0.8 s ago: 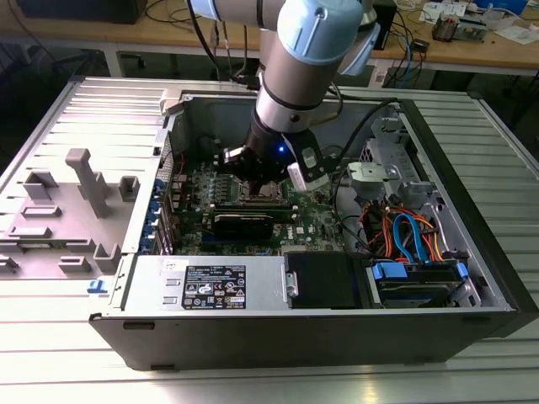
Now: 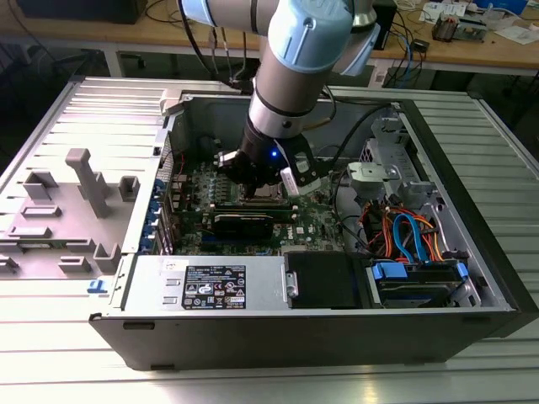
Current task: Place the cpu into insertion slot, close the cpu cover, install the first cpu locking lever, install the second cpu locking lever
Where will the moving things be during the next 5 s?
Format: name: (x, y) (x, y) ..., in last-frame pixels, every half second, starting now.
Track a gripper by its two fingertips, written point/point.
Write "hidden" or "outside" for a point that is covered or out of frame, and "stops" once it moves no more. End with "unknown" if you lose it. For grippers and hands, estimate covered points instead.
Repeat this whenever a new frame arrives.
gripper: (249, 193)/(248, 193) (247, 194)/(247, 194) (245, 195)/(245, 195) (242, 195)/(242, 195) (242, 196)/(241, 196) (242, 196)/(241, 196) (241, 197)/(241, 197) (241, 200)/(241, 200) (240, 201)/(239, 201) (240, 200)/(239, 200) (235, 200)/(235, 200)

